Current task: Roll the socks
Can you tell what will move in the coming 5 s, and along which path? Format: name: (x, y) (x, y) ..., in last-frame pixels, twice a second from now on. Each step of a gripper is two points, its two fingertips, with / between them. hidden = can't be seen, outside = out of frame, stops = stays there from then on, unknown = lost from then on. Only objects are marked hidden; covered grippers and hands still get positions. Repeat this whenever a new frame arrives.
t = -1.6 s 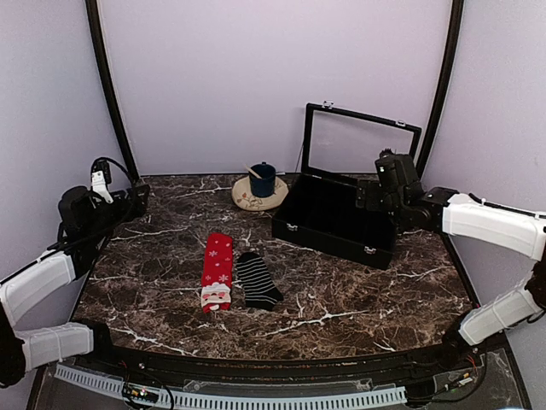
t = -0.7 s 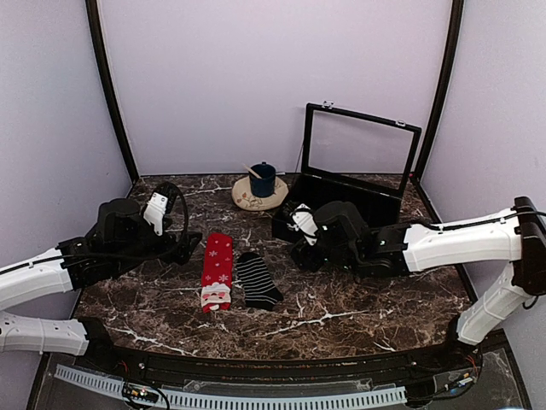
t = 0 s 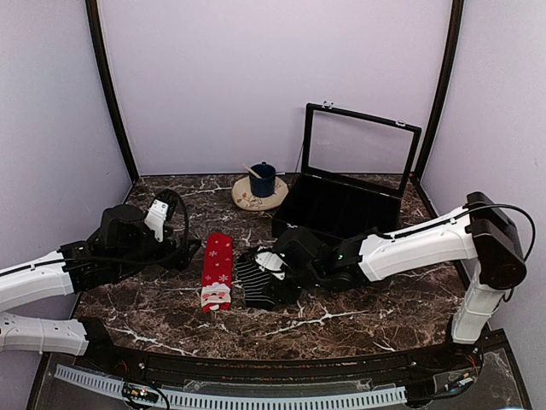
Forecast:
robot's left gripper: (173, 231)/(201, 243) (177, 235)/(204, 248) (179, 234)/(206, 246) (180, 234)/(207, 246) (182, 235)/(208, 248) (183, 239)/(208, 252) (184, 238)/(208, 252) (187, 241)/(211, 255) (198, 247)/(219, 264) (219, 267)/(234, 289) (235, 277)/(248, 304)
robot's right gripper: (263, 291)/(277, 267) (265, 307)/(274, 285) (261, 308)/(268, 287) (266, 306)/(269, 298) (269, 306)/(269, 305) (269, 314)/(273, 300) (267, 314)/(271, 303) (269, 309)/(269, 309) (265, 300)/(265, 300) stops

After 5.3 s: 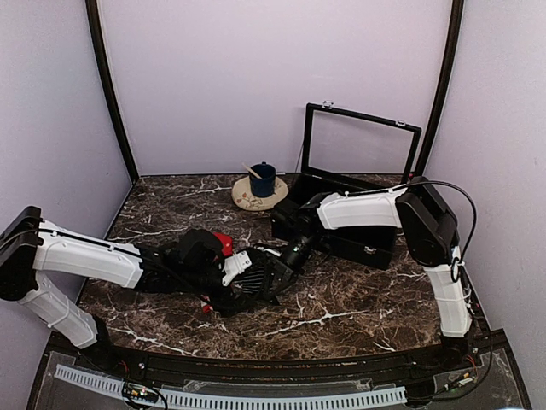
black striped sock: (254, 277) (254, 277) (254, 277) (254, 277) (256, 278) (257, 281) (258, 284) (258, 289) stops
robot's left gripper: (243, 279)/(255, 306) (248, 282)/(258, 304) (254, 288)/(259, 300) (255, 295)/(258, 301) (257, 298)/(257, 299) (256, 305)/(256, 306) (255, 306)/(255, 307) (254, 312)/(254, 313) (251, 310)/(251, 310) (253, 313)/(253, 314) (254, 314)/(254, 314)
robot's right gripper: (266, 296)/(266, 296) (265, 296)/(265, 296) (265, 296)/(266, 296) (266, 295)/(266, 295) (266, 295)/(266, 295) (271, 299)/(274, 298) (278, 297)/(283, 296) (289, 286)/(295, 283) (288, 296)/(295, 289) (273, 315)/(279, 302) (261, 321)/(265, 304)

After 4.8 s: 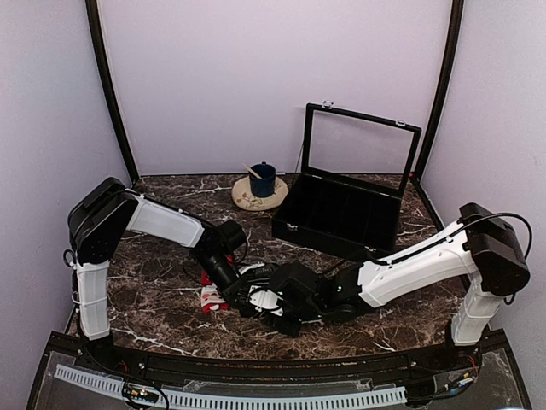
black striped sock: (258, 289) (258, 289) (258, 289) (258, 289) (260, 291) (259, 291) (259, 288) (259, 289) (261, 292) (262, 296) (265, 299)
robot's left gripper: (253, 314)/(253, 314) (253, 314)/(253, 314) (253, 313)/(253, 313) (251, 308)/(254, 309) (241, 292)/(246, 296) (236, 287)/(241, 295) (242, 293)/(247, 305) (246, 301)/(249, 315) (254, 308)/(255, 319) (256, 310)/(257, 320) (260, 313)/(261, 321)
robot's right gripper: (262, 322)/(268, 305) (265, 321)/(268, 305) (268, 317)/(269, 311) (268, 316)/(268, 315) (268, 316)/(269, 315) (265, 314)/(265, 313) (263, 308)/(263, 308) (264, 311)/(264, 311) (264, 312)/(264, 312) (265, 314)/(265, 314) (272, 322)/(272, 322)

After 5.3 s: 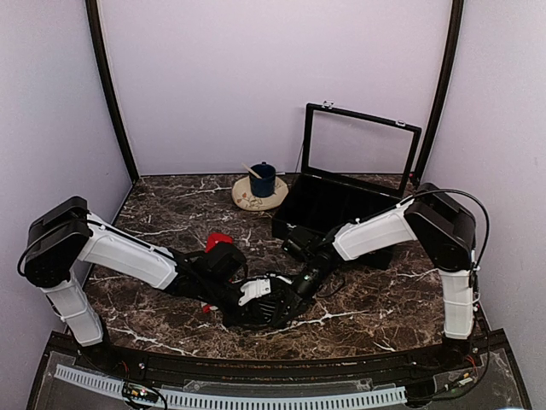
robot's left gripper: (264, 320)/(264, 322) (266, 327)/(266, 329) (262, 326)/(262, 327) (262, 317)/(263, 318) (258, 315)/(258, 315) (255, 313)/(255, 313) stops
robot's right gripper: (274, 323)/(275, 323) (279, 316)/(285, 316) (289, 309)/(297, 308) (299, 299)/(307, 296) (290, 312)/(296, 301) (270, 320)/(273, 306) (262, 324)/(263, 310) (263, 327)/(264, 313) (265, 322)/(266, 309) (262, 321)/(262, 306) (259, 318)/(259, 303)

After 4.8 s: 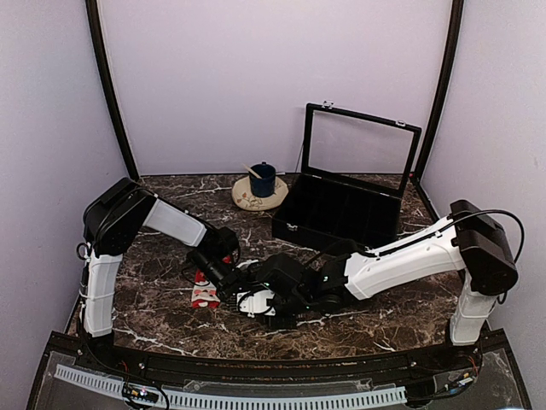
robot's left gripper: (254, 311)/(254, 311) (254, 312)/(254, 311) (254, 312)/(254, 312) (252, 314)/(254, 313) (247, 307)/(251, 308) (242, 296)/(247, 299) (238, 298)/(243, 304) (228, 301)/(232, 310) (240, 307)/(241, 319) (247, 311)/(247, 324) (251, 307)/(251, 320)
robot's right gripper: (259, 318)/(259, 303) (263, 314)/(264, 300) (267, 316)/(268, 309) (269, 316)/(269, 315) (268, 319)/(268, 318) (268, 320)/(268, 319) (268, 319)/(268, 319) (268, 318)/(269, 317) (269, 319)/(269, 318) stops

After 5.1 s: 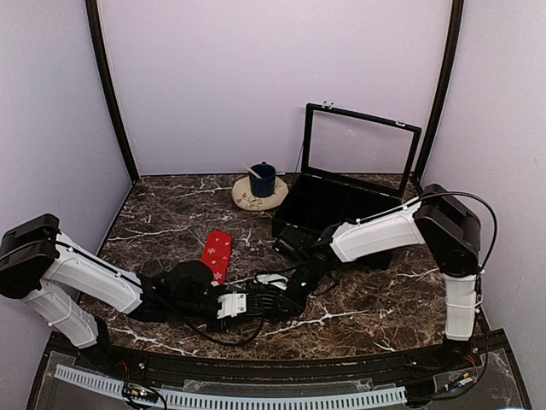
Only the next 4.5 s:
black striped sock: (260, 299) (260, 299) (261, 299) (263, 298) (264, 296) (261, 293) (254, 291) (251, 292) (248, 294) (246, 296)
robot's left gripper: (251, 308)/(251, 321) (253, 309)/(253, 322) (254, 316)/(254, 320) (256, 319)/(256, 320) (259, 319)/(259, 320) (256, 311)/(256, 312) (252, 309)/(252, 310) (247, 308)/(247, 309) stops
robot's right gripper: (272, 321)/(272, 320) (271, 322)/(272, 322) (272, 322)/(272, 321) (273, 321)/(274, 317) (278, 315)/(282, 310) (281, 310)/(285, 303) (281, 297)/(286, 289) (273, 306)/(277, 295) (259, 308)/(261, 296) (253, 313)/(254, 302)

